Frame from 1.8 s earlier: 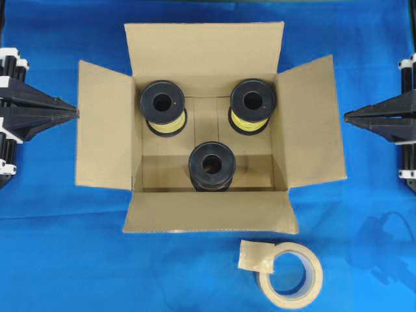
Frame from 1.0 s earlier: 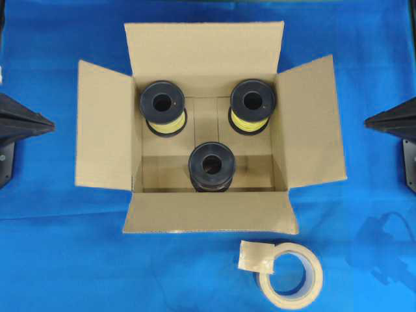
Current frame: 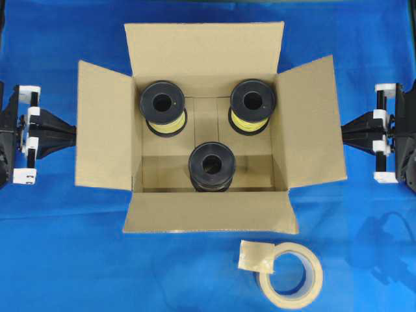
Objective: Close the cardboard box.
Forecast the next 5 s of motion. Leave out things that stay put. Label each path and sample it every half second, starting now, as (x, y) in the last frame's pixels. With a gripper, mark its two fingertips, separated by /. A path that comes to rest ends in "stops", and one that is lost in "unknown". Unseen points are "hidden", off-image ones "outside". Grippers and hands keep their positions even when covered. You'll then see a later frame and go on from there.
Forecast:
robot's left gripper: (83, 137)/(83, 139) (117, 138)/(117, 141) (143, 137)/(143, 139) (174, 140)/(175, 143) (189, 128)/(189, 130) (225, 74)/(226, 77) (233, 72)/(234, 75) stops
robot's right gripper: (332, 139)/(332, 134) (307, 132)/(307, 127) (281, 126)/(282, 121) (241, 129)/(241, 124) (239, 130)/(239, 125) (239, 131)/(239, 126) (239, 131)/(239, 126) (239, 132)/(240, 127) (243, 135)/(244, 130) (289, 210)/(287, 204) (295, 247)/(292, 241)

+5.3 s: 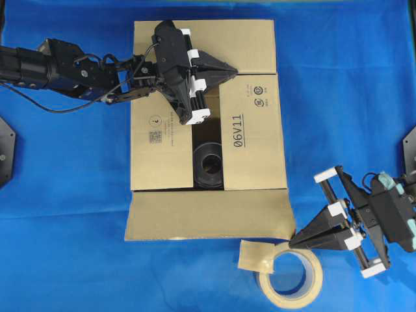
cardboard box: (209, 130) (208, 121) (207, 111) (207, 110) (207, 107) (207, 107) (207, 107) (207, 108) (208, 122) (208, 137) (208, 137)
robot's left gripper: (233, 73)/(234, 75) (233, 73)/(234, 76) (234, 76)/(234, 78) (234, 76)/(234, 78) (232, 73)/(233, 75) outside outside (204, 9)/(205, 11) (202, 51)/(203, 53) (192, 88)/(193, 91) (181, 113)/(181, 115)
robot's right gripper: (295, 246)/(293, 241) (282, 212)/(281, 206) (274, 158)/(273, 152) (267, 156)/(267, 151) (266, 156)/(266, 151) (266, 156)/(266, 151) (265, 156)/(266, 151) (265, 153)/(265, 148) (265, 150)/(265, 145) stops

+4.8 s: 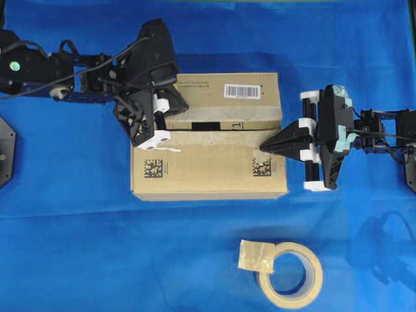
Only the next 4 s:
robot's left gripper: (185, 106)/(186, 108) (179, 117)/(179, 119) (179, 117)/(179, 120) (167, 126)/(167, 128) (157, 127)/(157, 129) (159, 133)/(160, 135) stops
robot's right gripper: (264, 148)/(265, 143) (263, 139)/(264, 134) (263, 130)/(264, 125) stops

